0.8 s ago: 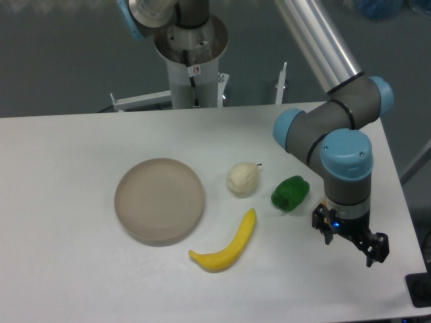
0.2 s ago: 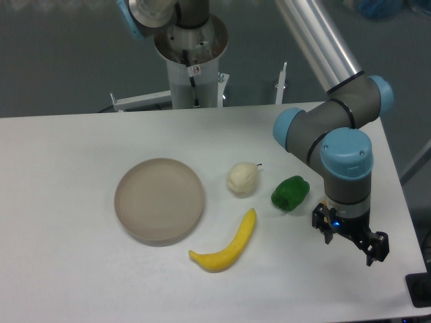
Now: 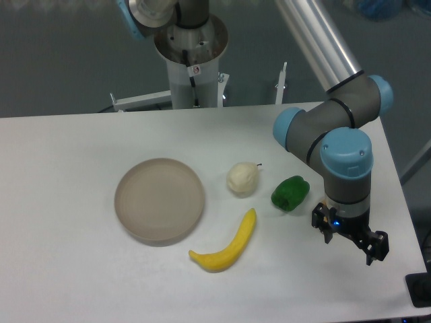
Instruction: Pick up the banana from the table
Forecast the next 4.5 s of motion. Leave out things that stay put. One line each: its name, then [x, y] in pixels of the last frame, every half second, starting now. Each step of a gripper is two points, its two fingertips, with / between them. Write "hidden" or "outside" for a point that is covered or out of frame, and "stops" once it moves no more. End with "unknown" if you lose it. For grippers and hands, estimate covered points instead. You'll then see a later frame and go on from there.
yellow banana: [230, 250] [230, 250] [230, 250] [230, 250] [230, 250] [230, 250] [230, 252] [241, 252] [277, 237] [300, 216]
gripper: [370, 261]/[331, 241] [368, 254]/[328, 236] [321, 229]/[279, 218] [265, 244]/[229, 231] [255, 249]/[222, 234] [254, 250]/[222, 234] [246, 250]/[228, 240] [249, 251]/[238, 246] [299, 234]/[286, 228] [330, 208]/[318, 201]

